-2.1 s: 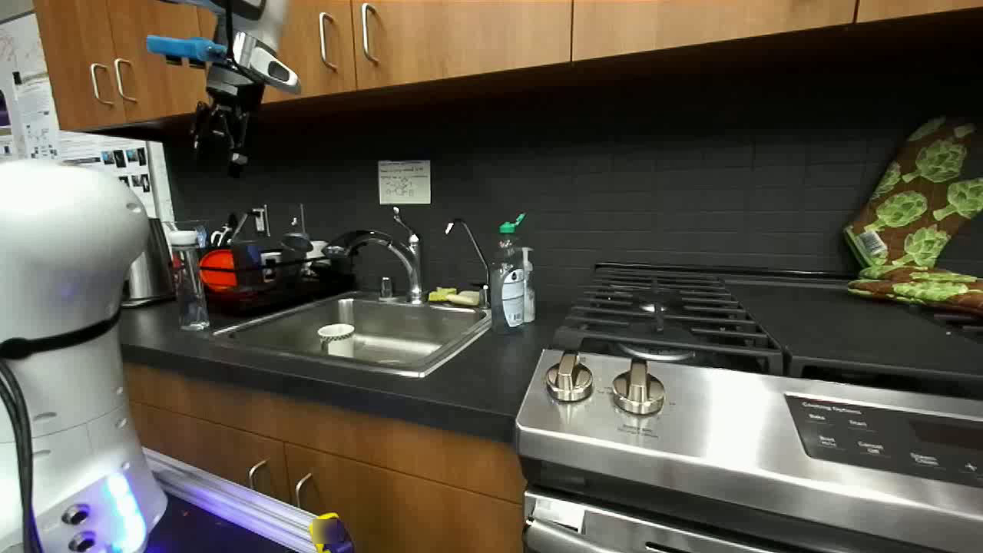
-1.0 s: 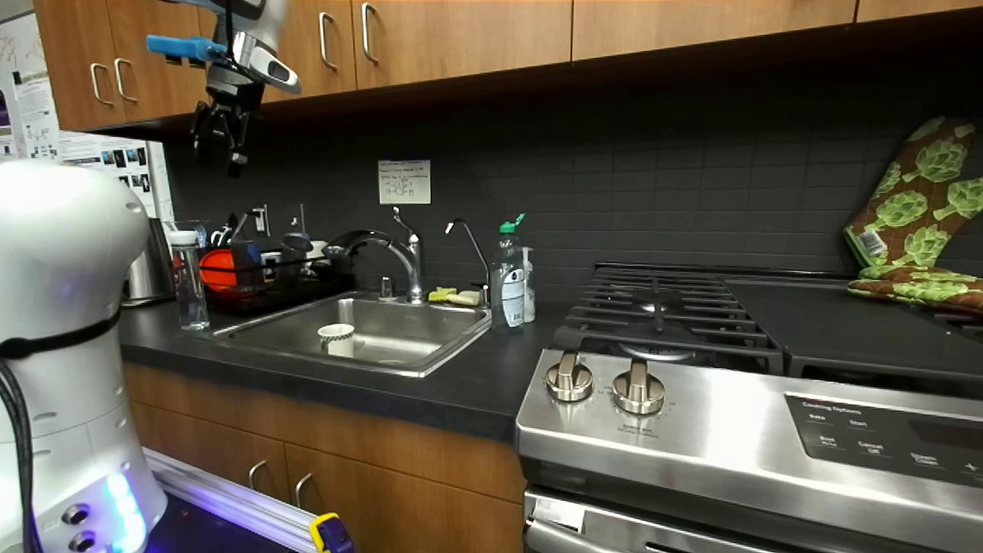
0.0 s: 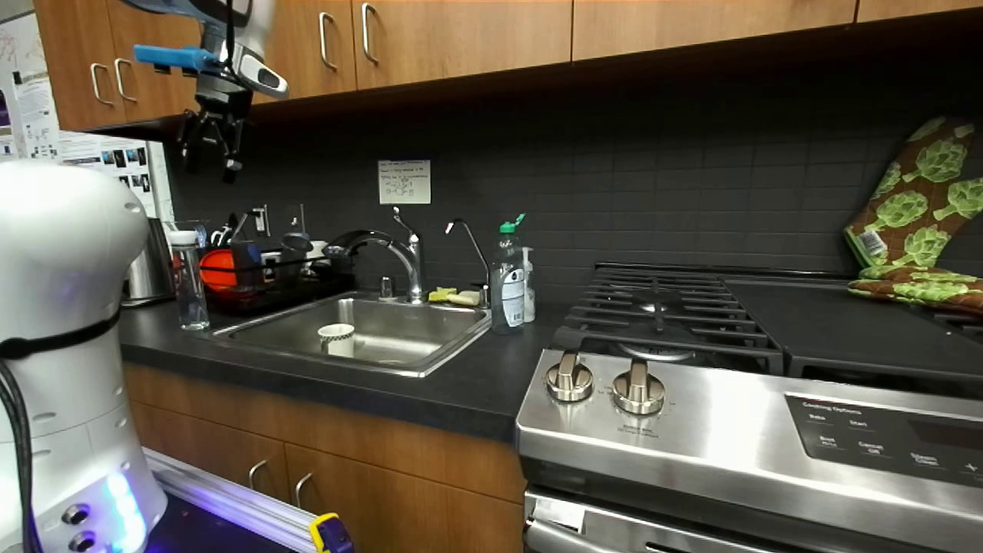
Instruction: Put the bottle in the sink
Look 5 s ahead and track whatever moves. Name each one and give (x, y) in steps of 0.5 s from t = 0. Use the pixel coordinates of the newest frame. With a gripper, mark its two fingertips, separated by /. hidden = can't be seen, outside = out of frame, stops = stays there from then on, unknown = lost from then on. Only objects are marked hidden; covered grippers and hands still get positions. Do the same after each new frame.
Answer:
gripper: (226, 185)/(192, 177) (231, 202)/(189, 194) (220, 205)/(173, 197) (214, 212)/(164, 207) (202, 216)/(148, 211) (196, 220)/(141, 216) (204, 224)/(152, 222) (204, 227)/(153, 224) (203, 237)/(153, 235) stops

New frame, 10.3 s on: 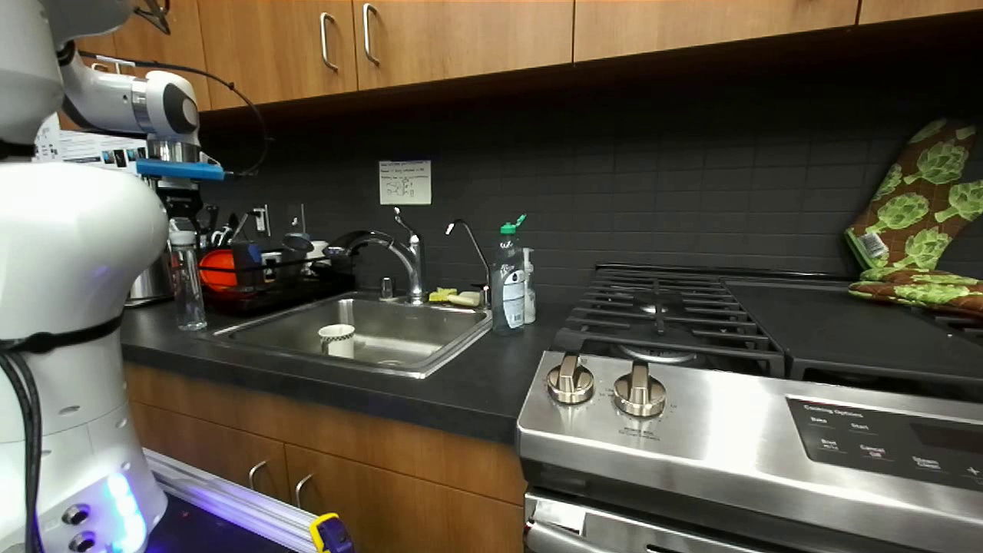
clear bottle with white cap: (186, 281) (184, 281) (184, 283) (195, 278) (210, 275) (238, 261) (266, 255) (291, 256) (316, 255) (335, 251) (344, 252)
gripper: (198, 253)/(169, 253) (195, 253)/(167, 254) (195, 252)/(165, 253) (202, 246)/(172, 247) (218, 241)/(188, 243) (243, 228)/(213, 230) (271, 219)/(243, 223) (298, 219)/(272, 223) (320, 219)/(297, 222) (341, 214)/(320, 218) (350, 218)/(329, 221)

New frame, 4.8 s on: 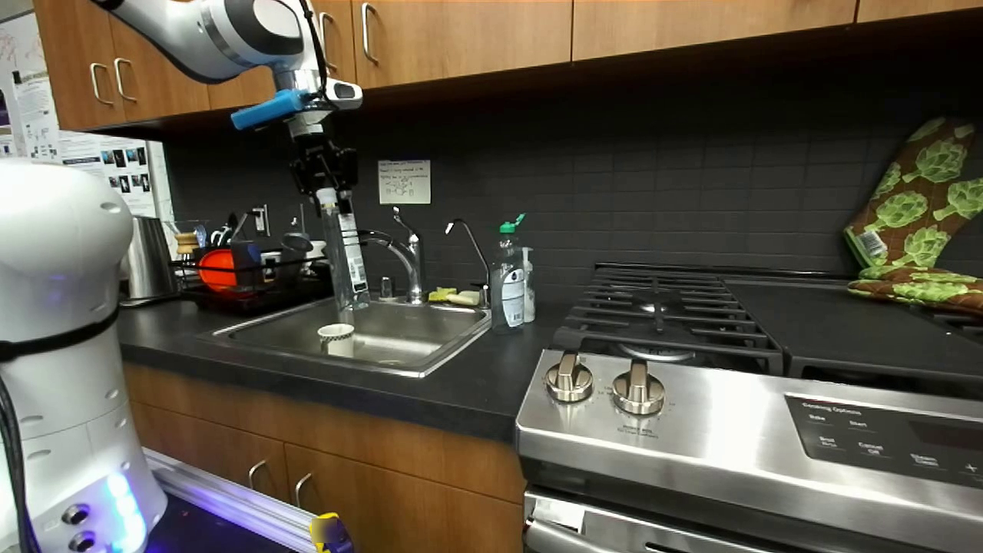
clear bottle with white cap: (342, 250) (346, 253) (346, 253) (345, 255) (348, 264) (362, 272) (376, 282) (392, 293) (404, 302) (415, 312) (423, 320)
gripper: (347, 216)/(327, 219) (350, 219)/(330, 222) (350, 219)/(330, 222) (350, 219)/(330, 222) (354, 230)/(334, 233) (370, 239)/(351, 240) (383, 253)/(365, 254) (400, 264)/(382, 263) (412, 275)/(396, 274) (422, 287)/(407, 285) (430, 295)/(417, 293)

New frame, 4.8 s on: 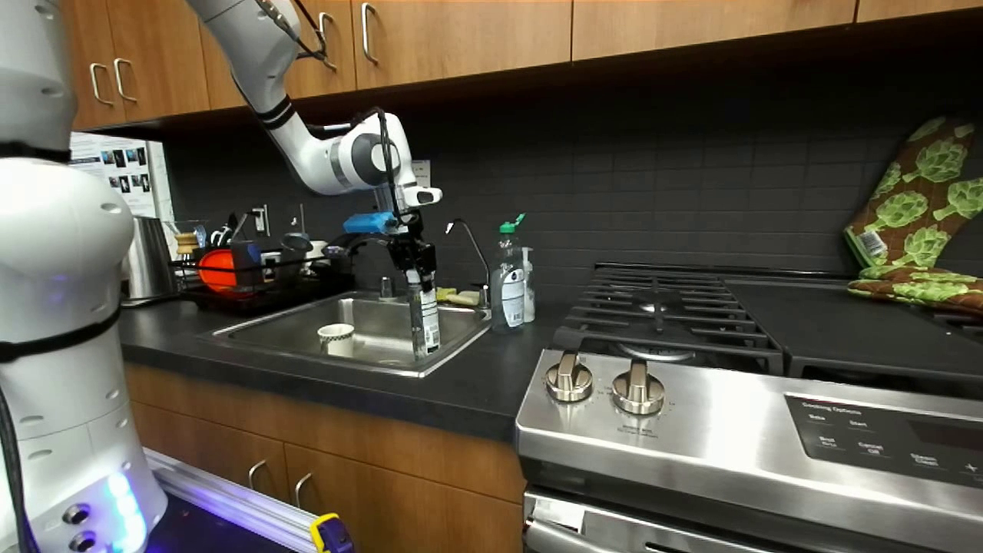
gripper: (428, 292)/(415, 290) (430, 302)/(418, 300) (432, 310)/(421, 308) (434, 312)/(424, 309) (439, 308)/(425, 304) (444, 302)/(428, 298) (450, 289)/(432, 286) (443, 278)/(423, 276) (427, 272)/(404, 271) (409, 263)/(382, 264) (388, 263)/(357, 264)

